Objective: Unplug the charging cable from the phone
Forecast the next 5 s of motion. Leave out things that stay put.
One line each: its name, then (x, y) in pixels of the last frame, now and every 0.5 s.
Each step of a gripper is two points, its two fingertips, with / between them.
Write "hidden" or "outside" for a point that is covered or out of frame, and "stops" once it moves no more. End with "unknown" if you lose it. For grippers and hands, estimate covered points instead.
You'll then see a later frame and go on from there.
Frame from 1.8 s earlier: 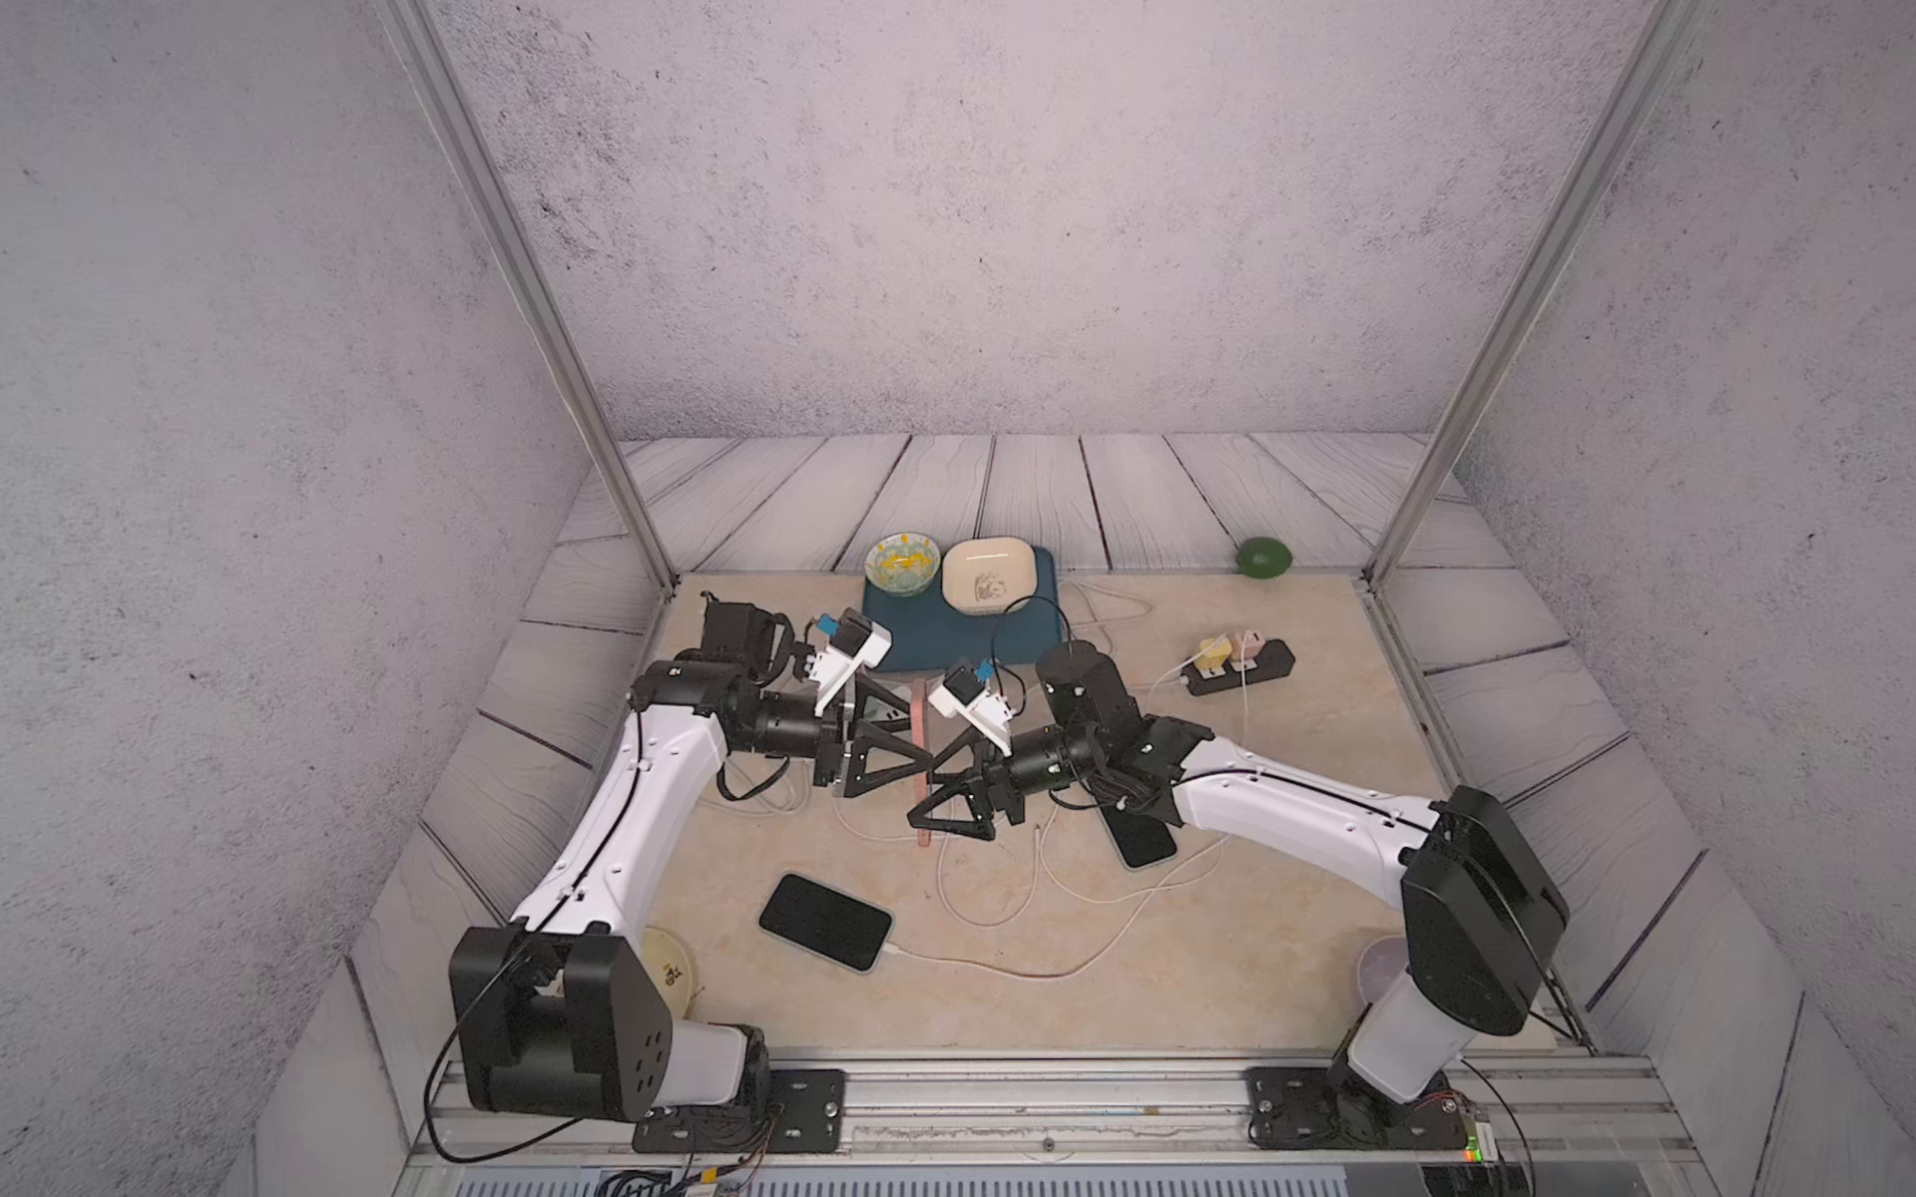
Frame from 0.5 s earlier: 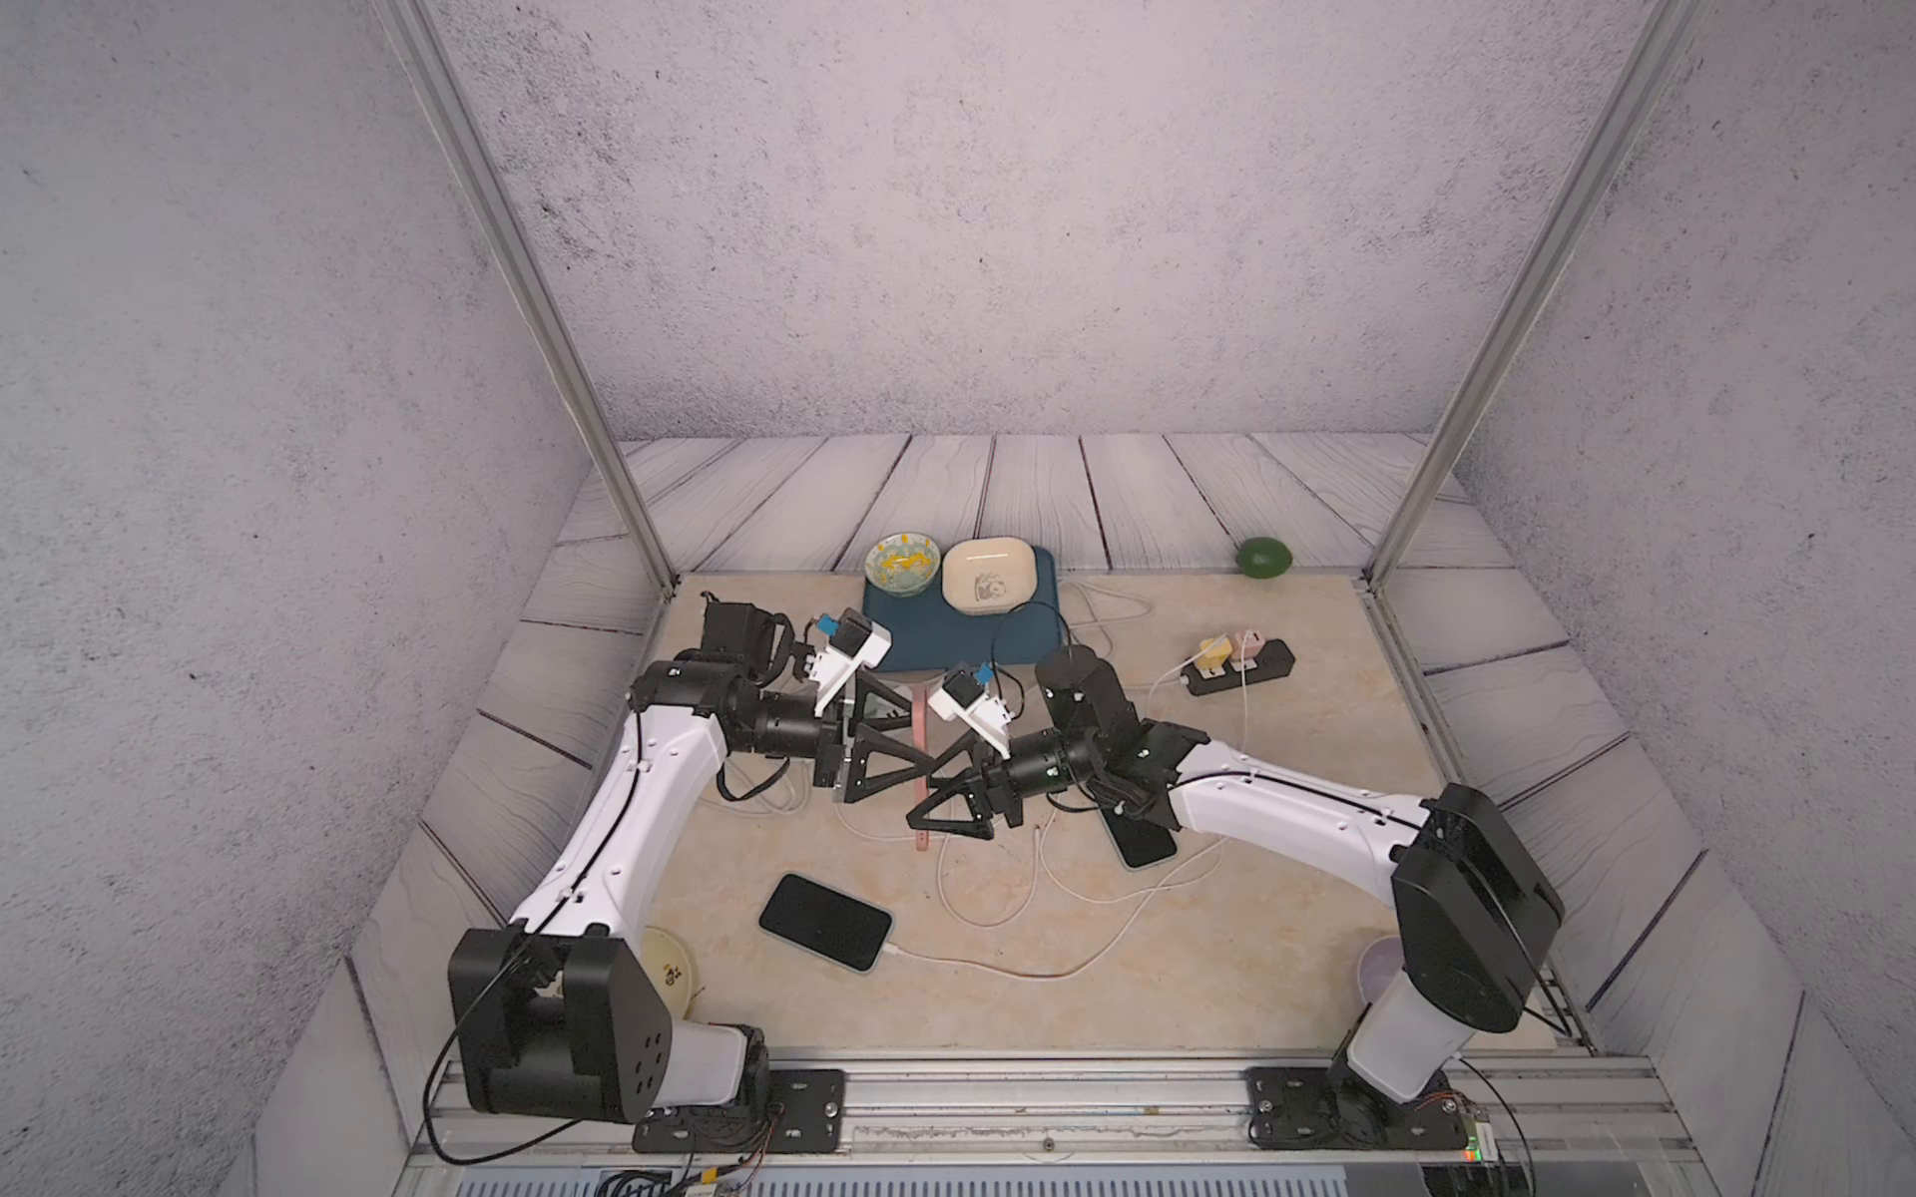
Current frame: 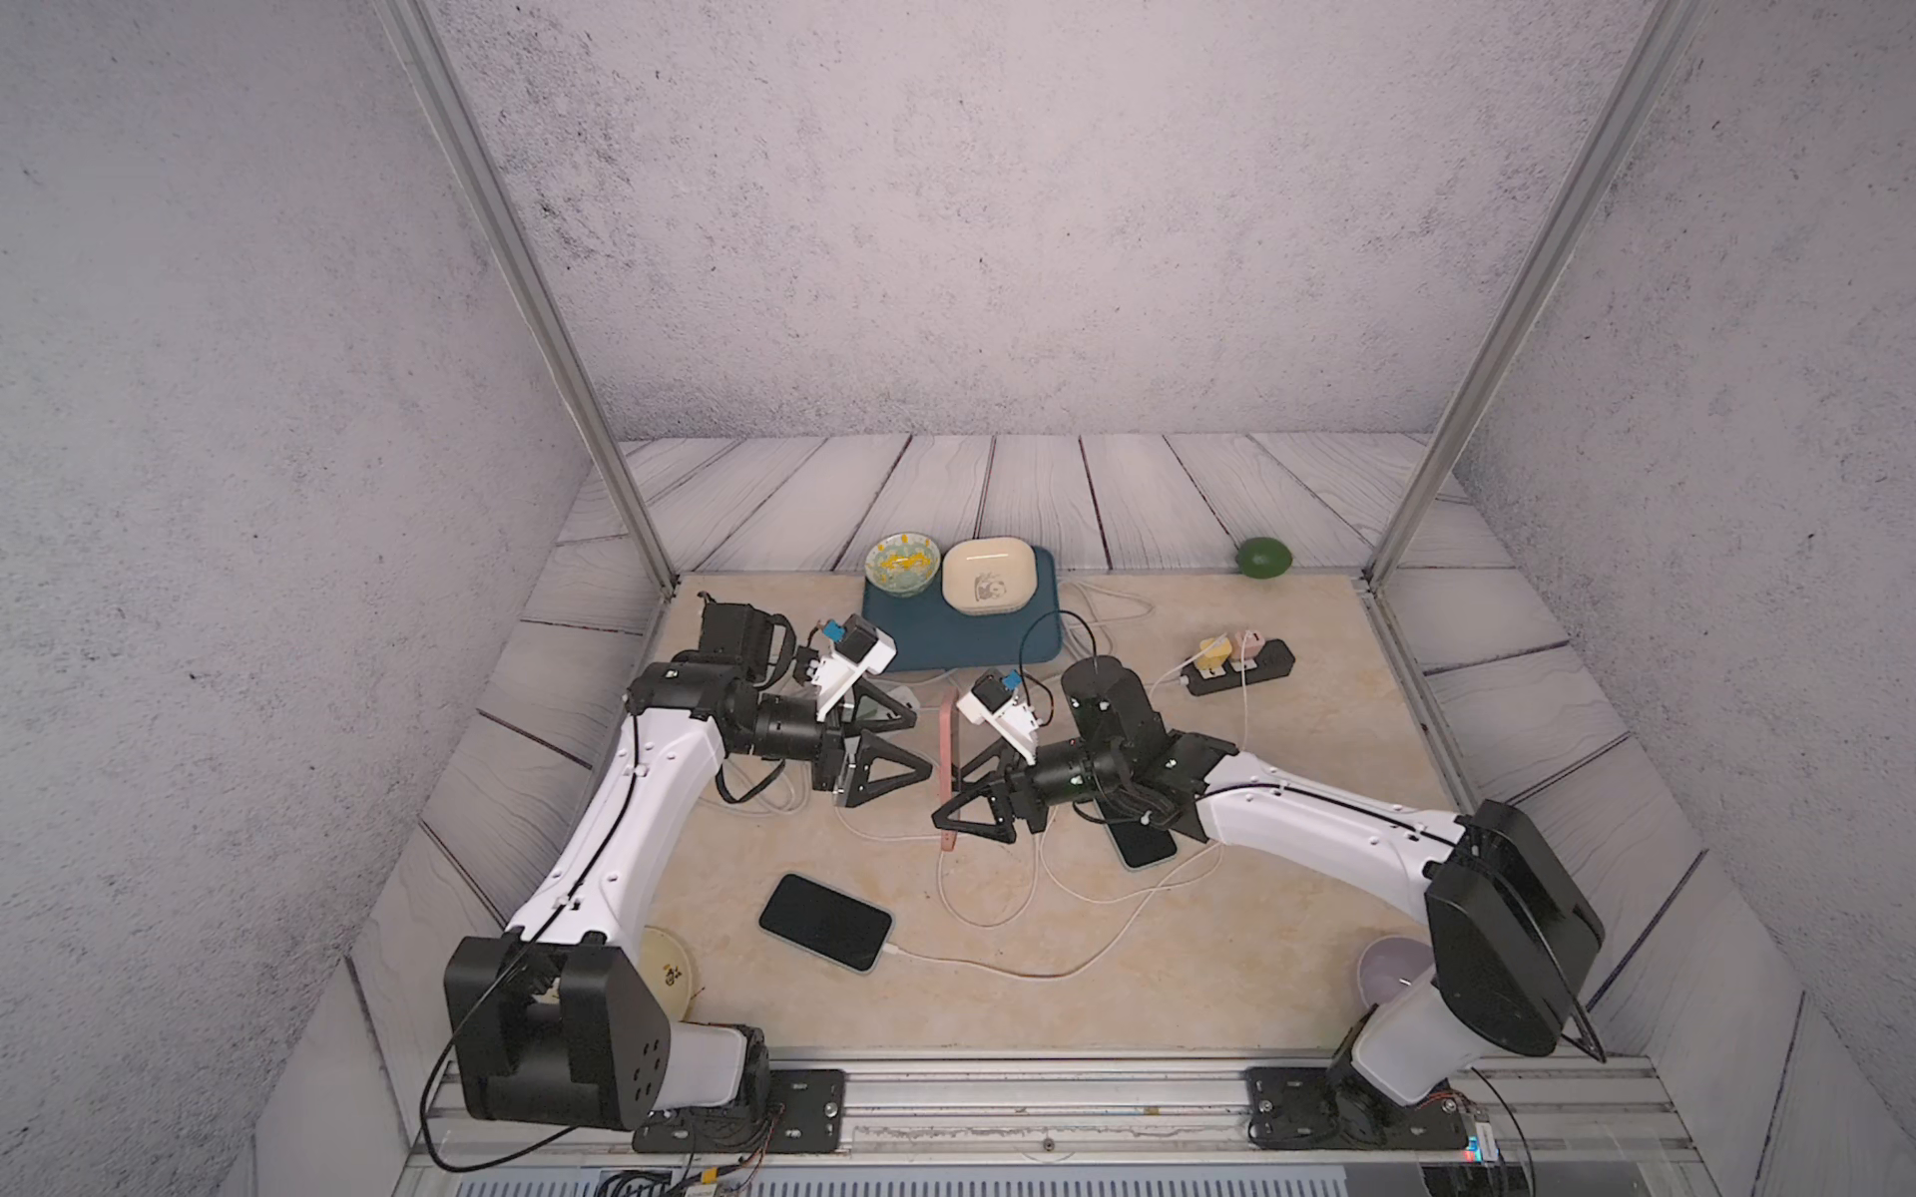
phone in pink case: (946, 775) (1001, 780) (1043, 798) (1070, 833) (1072, 850) stops
robot's left gripper: (915, 720)/(930, 770) (909, 721)/(927, 772) (907, 721)/(926, 774) (906, 722)/(926, 775) (906, 725)/(925, 777) (900, 726)/(921, 778) (872, 707)/(899, 753) (822, 677)/(860, 717) (804, 666)/(848, 702) (788, 668)/(839, 701) (780, 668)/(832, 698)
robot's right gripper: (936, 818)/(950, 786) (988, 821)/(1025, 794) (1037, 835)/(1086, 811) (1059, 868)/(1108, 842) (1064, 890)/(1111, 862) (1060, 894)/(1118, 858) (1010, 877)/(1061, 819) (932, 931)/(963, 851) (867, 954)/(895, 870) (837, 965)/(867, 884) (833, 965)/(866, 888)

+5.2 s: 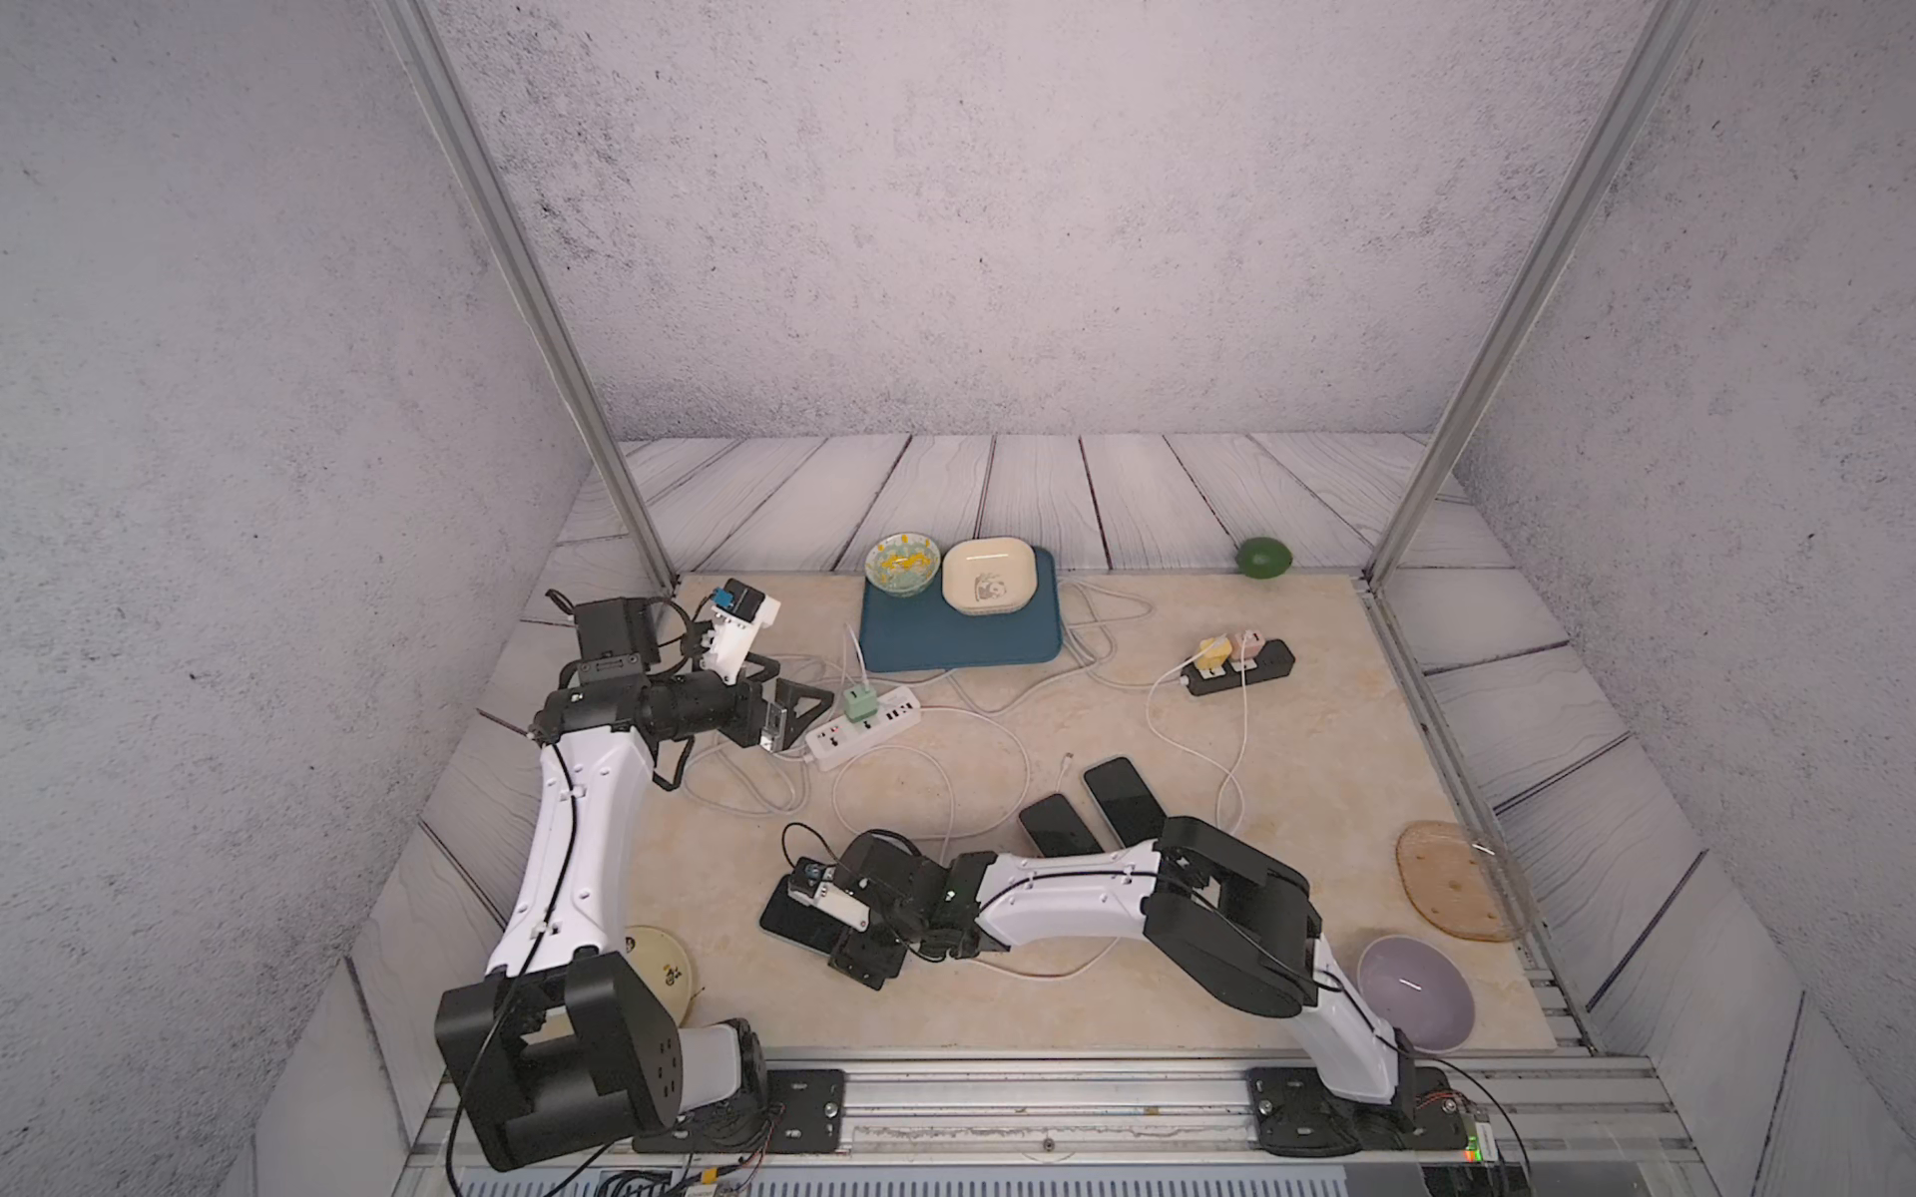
phone in light blue case: (823, 922) (835, 913) (853, 865) (918, 813) (943, 765) (955, 718) (954, 708) (938, 713) (927, 706) stops
robot's left gripper: (778, 667)/(831, 698) (779, 667)/(832, 697) (783, 666)/(834, 697) (802, 667)/(843, 703) (815, 662)/(847, 688) (856, 662)/(875, 679) (890, 672)/(899, 699) (902, 672)/(911, 701) (908, 671)/(912, 709) stops
robot's right gripper: (834, 959)/(861, 894) (844, 950)/(869, 893) (855, 900)/(885, 844) (917, 843)/(955, 801) (957, 773)/(995, 760) (962, 746)/(984, 734) (969, 735)/(975, 716) (953, 751)/(957, 723) (942, 746)/(945, 717) (934, 744)/(938, 715) (926, 745)/(931, 718)

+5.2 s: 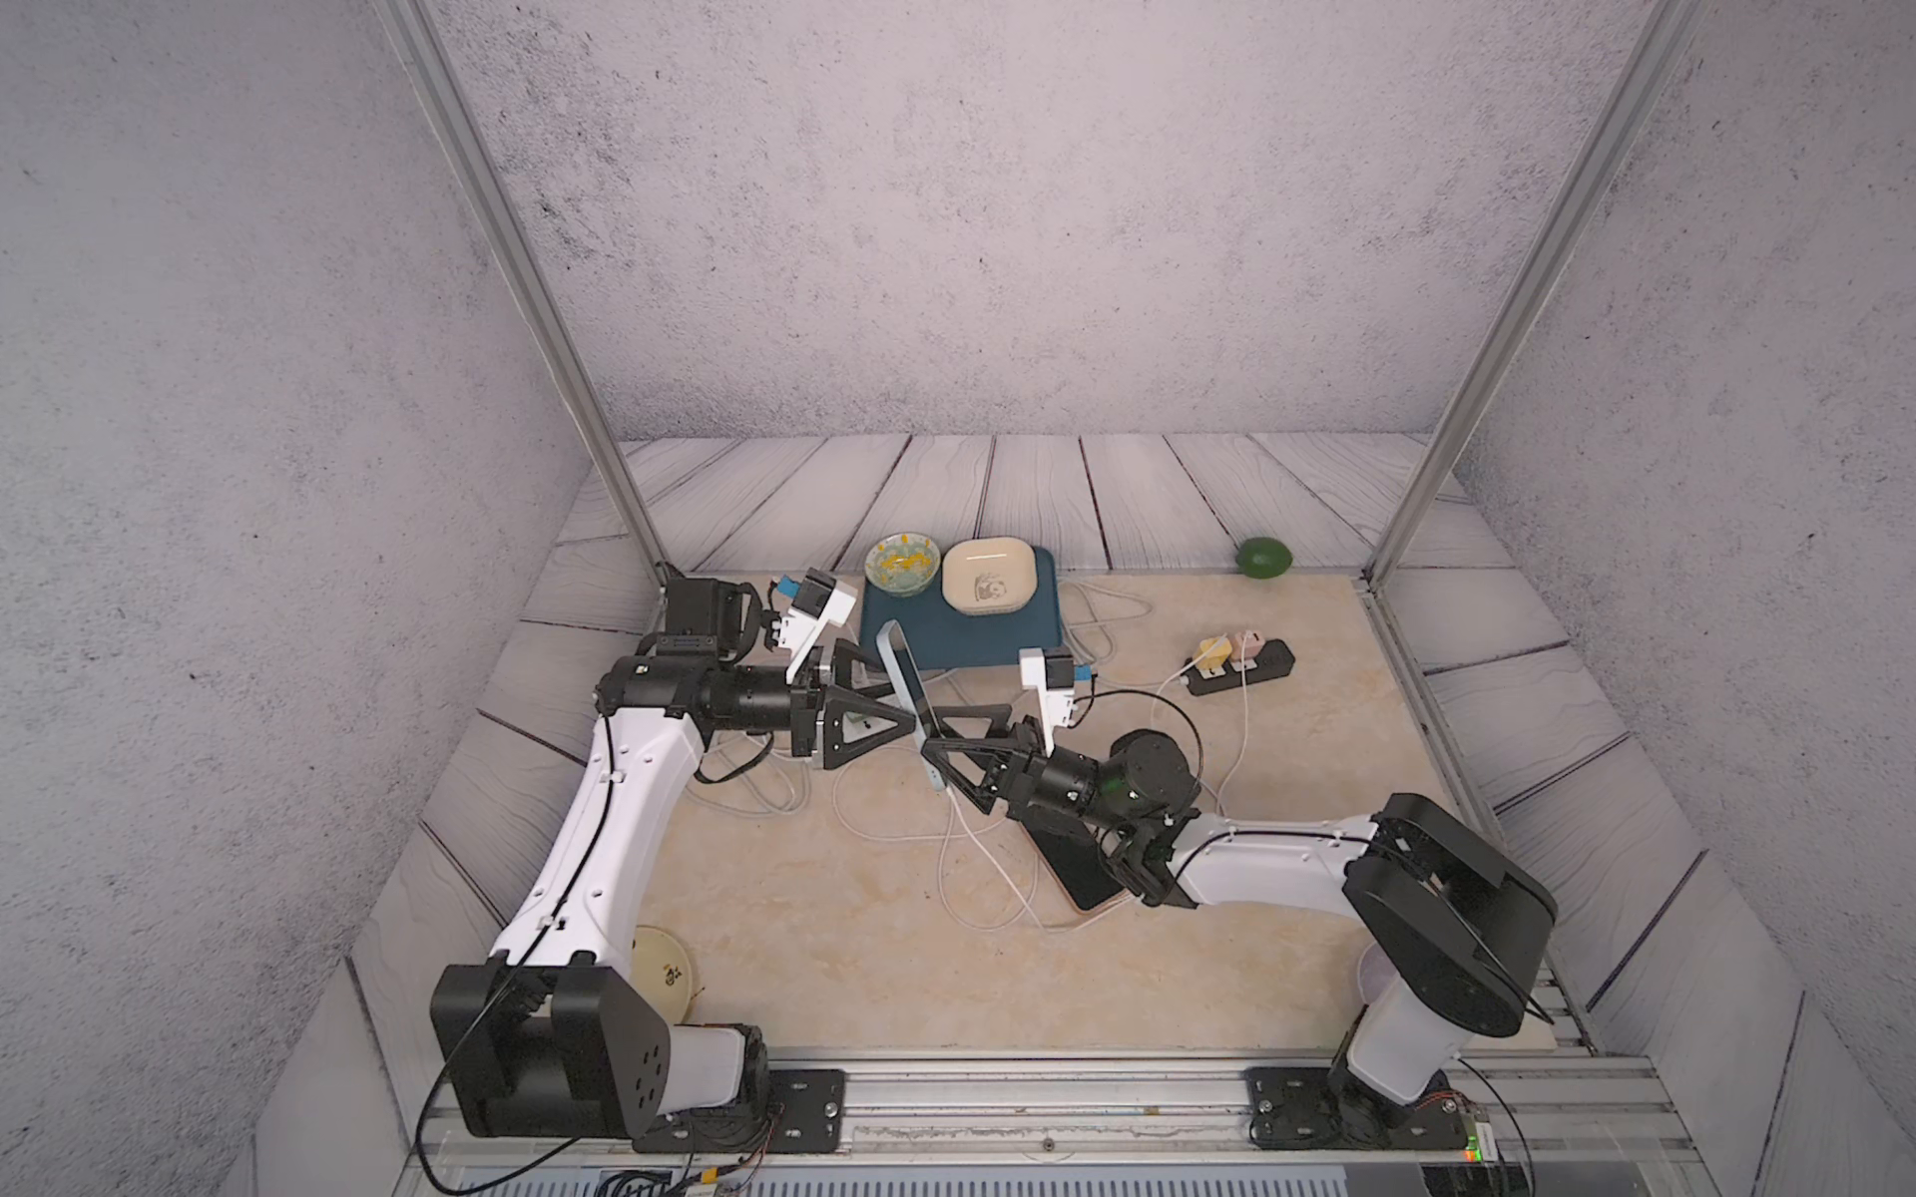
robot's right gripper: (925, 744)/(929, 717) (919, 748)/(922, 721) (919, 749)/(921, 722) (923, 752)/(924, 724) (934, 774)/(938, 735) (947, 833)/(951, 791) (949, 831)/(951, 804) (940, 827)/(941, 816) (940, 822)/(940, 821) (940, 828)/(941, 826) (942, 838)/(942, 836)

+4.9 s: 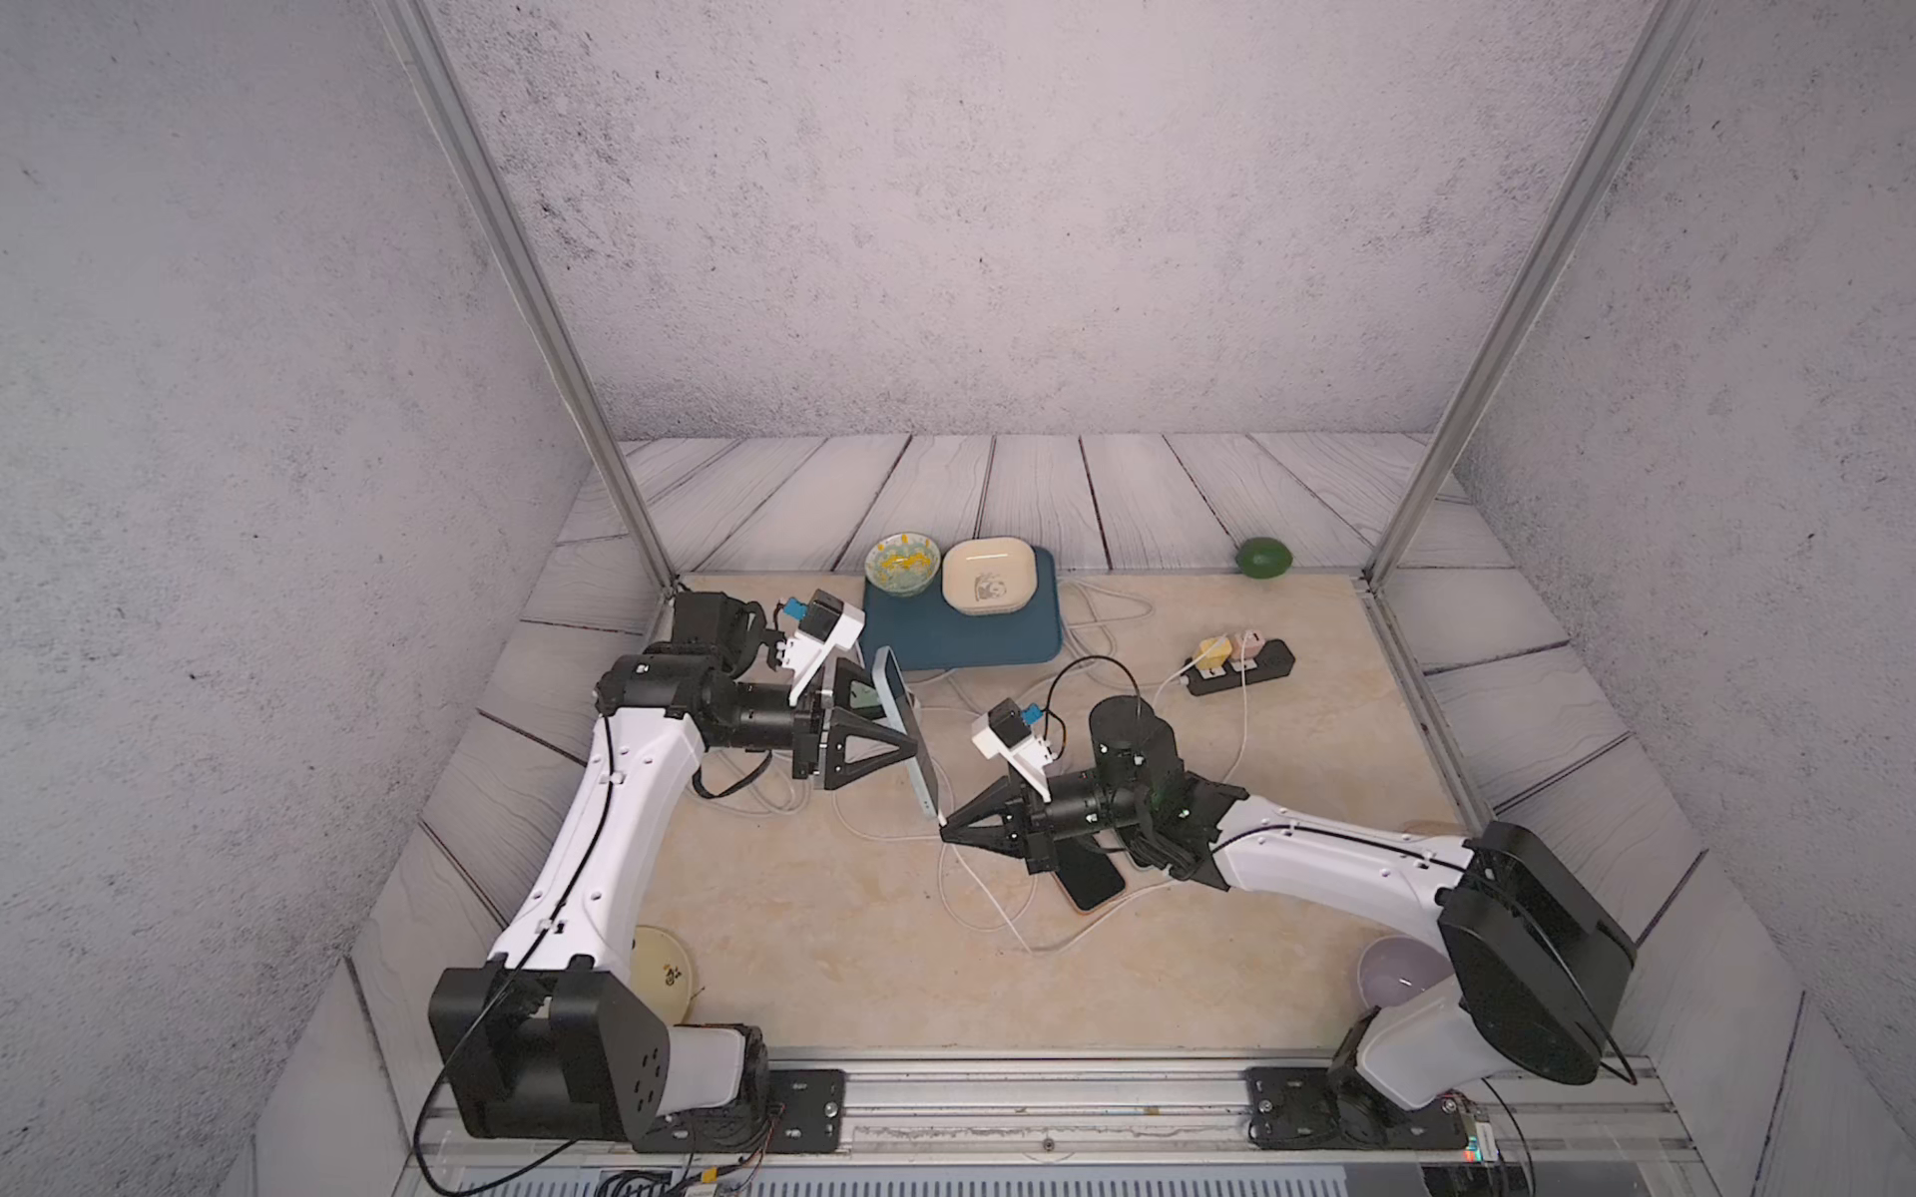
robot's right gripper: (942, 835)/(942, 833) (938, 821)/(938, 820) (959, 775)/(961, 775) (969, 788)/(973, 788) (963, 792)/(984, 789) (954, 756)/(983, 747) (951, 761)/(973, 732) (946, 783)/(946, 743) (923, 821)/(919, 768) (908, 814)/(910, 766) (907, 809)/(908, 770)

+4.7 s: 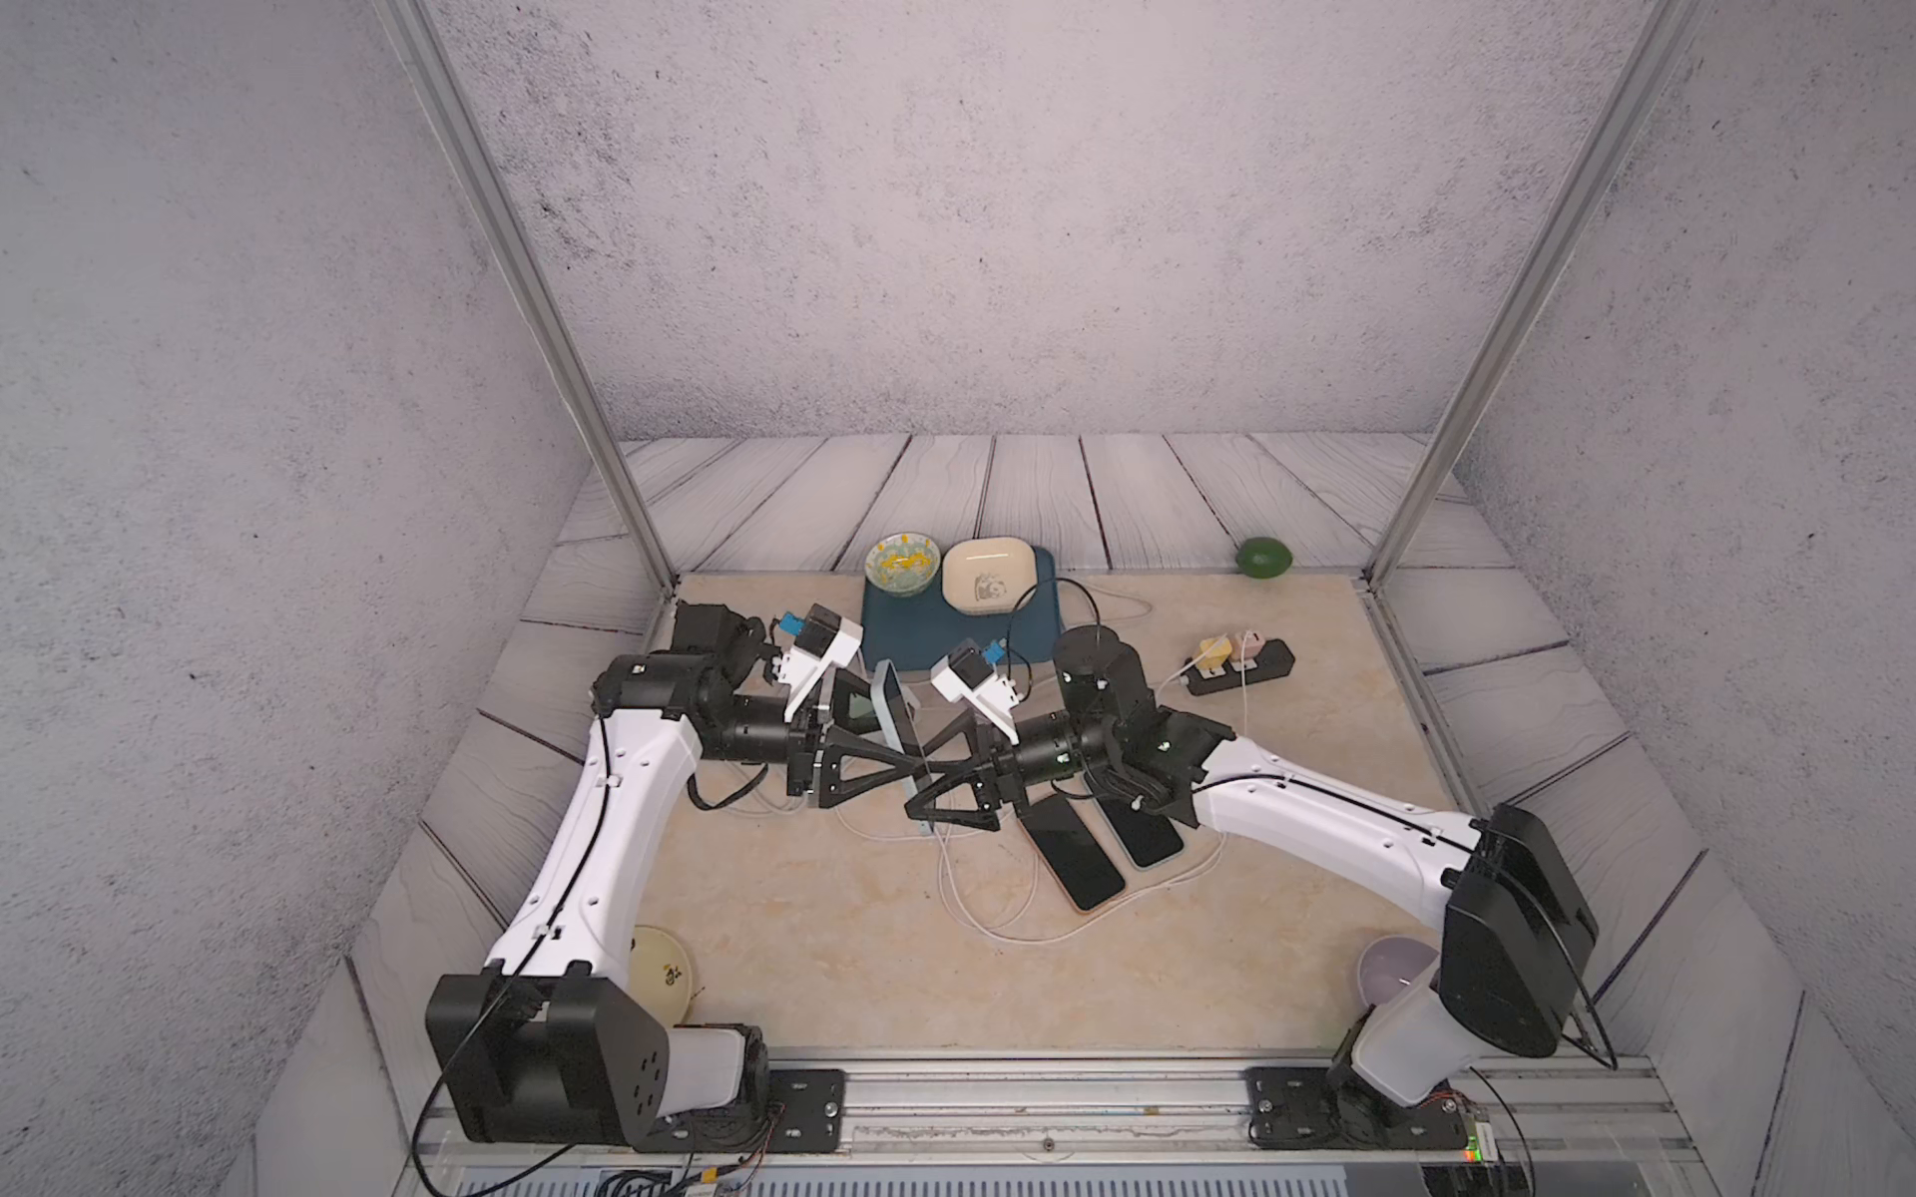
phone in light blue case: (904, 745) (901, 745) (931, 748) (1006, 733) (1104, 737) (1177, 759) (1231, 791) (1275, 818) stops
robot's left gripper: (913, 716)/(912, 764) (913, 712)/(912, 771) (908, 714)/(911, 776) (902, 711)/(907, 774) (900, 711)/(906, 775) (900, 711)/(905, 776) (898, 710)/(904, 775) (894, 713)/(902, 776) (889, 712)/(899, 777) (884, 711)/(896, 775) (829, 703)/(868, 740)
robot's right gripper: (908, 809)/(910, 769) (907, 811)/(908, 772) (936, 805)/(939, 769) (1000, 782)/(1024, 751) (1101, 779)/(1148, 755) (1179, 790)/(1237, 781) (1238, 822)/(1299, 829) (1246, 843)/(1305, 855) (1247, 846)/(1306, 858) (1247, 848)/(1307, 860) (1240, 813)/(1319, 830)

